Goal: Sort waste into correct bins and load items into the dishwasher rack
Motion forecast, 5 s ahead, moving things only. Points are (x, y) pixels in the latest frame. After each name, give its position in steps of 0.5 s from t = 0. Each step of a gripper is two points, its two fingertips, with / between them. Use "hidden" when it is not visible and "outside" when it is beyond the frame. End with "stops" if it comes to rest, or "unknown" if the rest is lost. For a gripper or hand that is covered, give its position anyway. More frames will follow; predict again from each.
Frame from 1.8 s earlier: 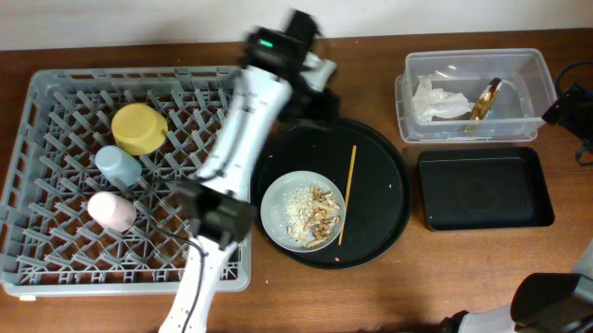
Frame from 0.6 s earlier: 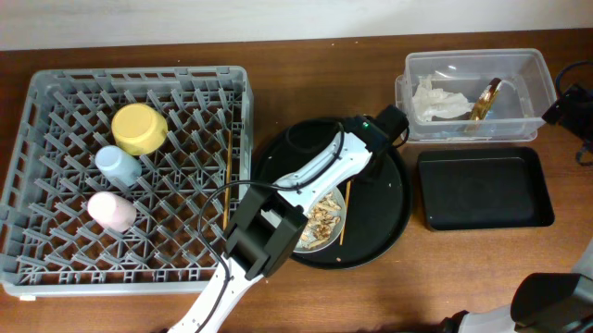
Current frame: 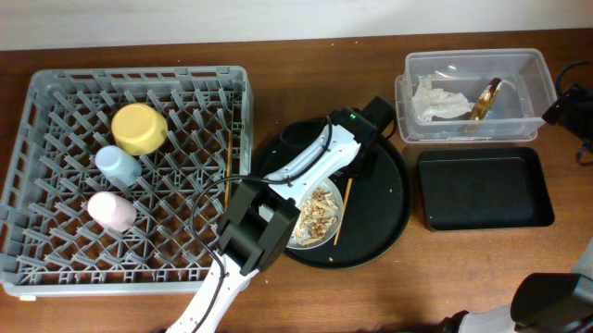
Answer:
wooden chopstick: (347, 196) (327, 152) (258, 130) (232, 143) (231, 153) stops
small grey plate: (301, 209) (299, 206) (298, 203) (298, 203) (298, 203) (298, 203) (298, 203) (298, 203) (331, 187) (355, 176) (361, 175)
rice and food scraps: (310, 216) (308, 212) (307, 210) (307, 210) (307, 210) (307, 210) (307, 210) (307, 210) (338, 195) (361, 184) (365, 184)
robot's left gripper: (350, 173)/(356, 175) (359, 168)/(359, 168) (234, 80)/(234, 80) (233, 108)/(233, 108) (198, 77)/(247, 73) (64, 74)/(112, 44) (58, 76)/(106, 45) stops
robot's right gripper: (556, 117)/outside (556, 117)/outside (556, 117)/outside (556, 117)/outside (556, 117)/outside (537, 87)/(574, 121) (321, 124)/(339, 120) (311, 178)/(334, 173) (344, 179)/(355, 176) (374, 157)/(391, 155) (309, 178)/(323, 176)

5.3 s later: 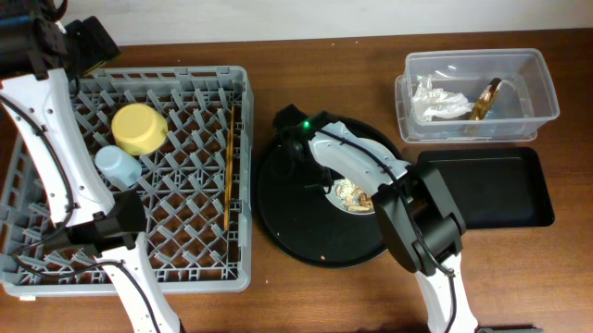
small grey plate: (363, 176) (367, 186) (410, 150) (515, 159) (496, 159) (487, 173) (486, 168) (486, 162) (485, 157) (497, 164) (493, 150)
rice and food scraps: (365, 186) (367, 197) (414, 159) (511, 168) (498, 177) (494, 194) (496, 194) stops
robot's right gripper: (319, 185)/(323, 184) (326, 189)/(326, 189) (371, 143)/(371, 143) (487, 131)/(487, 131) (467, 127)/(467, 127) (475, 137)/(476, 138) (517, 127)/(517, 127) (518, 128)/(518, 129) (503, 122)/(503, 122) (521, 138)/(521, 138) (521, 123)/(521, 123)

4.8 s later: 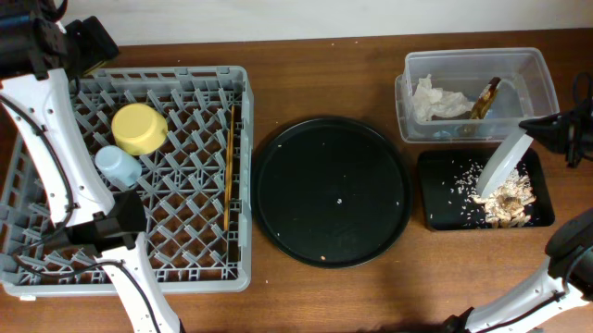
small grey plate: (504, 162) (475, 133) (356, 112) (236, 90) (191, 93) (195, 114) (197, 126) stops
robot's right gripper: (523, 127)/(523, 127) (493, 96)/(493, 96) (231, 53)/(231, 53) (169, 66)/(169, 66) (161, 85)/(189, 87) (362, 66)/(406, 69) (404, 146)/(455, 146) (430, 161)/(488, 159) (411, 189)/(461, 181) (417, 199)/(467, 192) (419, 205)/(470, 199)

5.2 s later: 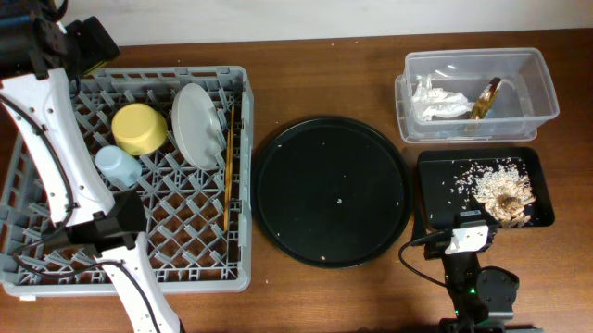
robot's left gripper: (59, 76)/(106, 46) (59, 76)/(106, 46) (92, 143)/(146, 123) (124, 224)/(167, 201) (131, 223)/(179, 210) (140, 215)/(191, 211) stops

